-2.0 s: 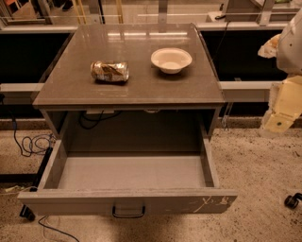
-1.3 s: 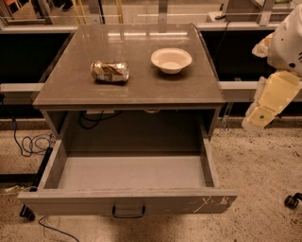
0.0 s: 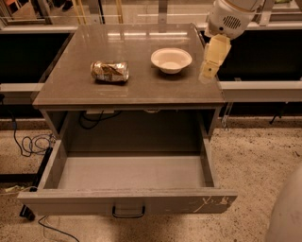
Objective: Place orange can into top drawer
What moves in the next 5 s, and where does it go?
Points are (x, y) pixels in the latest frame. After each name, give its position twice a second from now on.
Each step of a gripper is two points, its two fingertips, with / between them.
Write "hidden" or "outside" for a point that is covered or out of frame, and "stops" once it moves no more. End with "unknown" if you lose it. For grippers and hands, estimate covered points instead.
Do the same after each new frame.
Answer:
robot gripper: (204, 81)/(207, 34) (201, 80)/(204, 32) (189, 73)/(193, 22) (173, 64)/(179, 9) (166, 63)/(172, 8) (159, 63)/(165, 12) (148, 62)/(155, 15) (139, 69)/(144, 25) (126, 82)/(126, 38) (118, 84)/(117, 43) (111, 86)/(109, 47)

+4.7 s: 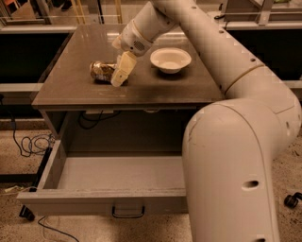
orange can: (110, 71) (110, 71) (110, 71) (110, 72) (109, 72) (109, 73) (109, 74) (109, 73) (118, 65) (129, 57) (133, 49)
robot gripper: (115, 85)/(114, 45) (109, 86)/(107, 48) (111, 87)/(110, 51) (113, 86)/(114, 55) (111, 82)/(111, 63) (111, 81)/(110, 64) (111, 80)/(110, 65) (112, 79)/(111, 64) (120, 71)/(120, 56) (132, 64)/(132, 48) (136, 56)/(136, 40)

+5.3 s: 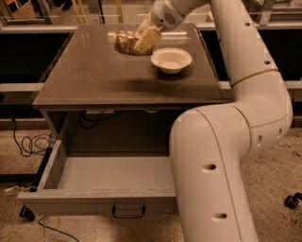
orange can: (134, 43) (141, 38) (153, 31) (165, 23) (178, 14) (161, 24) (143, 34) (151, 37) (150, 44) (147, 61) (145, 77)
robot gripper: (137, 51)/(136, 34) (145, 45)/(144, 28) (157, 38)/(155, 19) (170, 30)/(168, 10) (184, 23)/(181, 0) (166, 33)/(164, 10) (147, 44)/(147, 20) (155, 48)/(154, 23) (155, 56)/(153, 30) (153, 74)/(152, 45) (151, 92)/(150, 61)

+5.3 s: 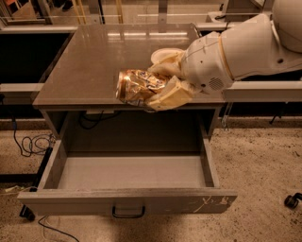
orange can: (144, 88) (152, 114) (152, 136) (145, 134) (136, 130) (137, 132) (136, 138) (134, 147) (133, 151) (132, 154) (131, 156)
robot gripper: (150, 104)/(150, 71) (156, 128)/(155, 97) (156, 148)/(154, 120) (148, 146)/(147, 119) (139, 141)/(139, 116) (139, 142)/(140, 119) (139, 148)/(140, 126) (137, 157)/(139, 135) (136, 161)/(138, 140) (135, 164)/(138, 143) (134, 166)/(137, 146)

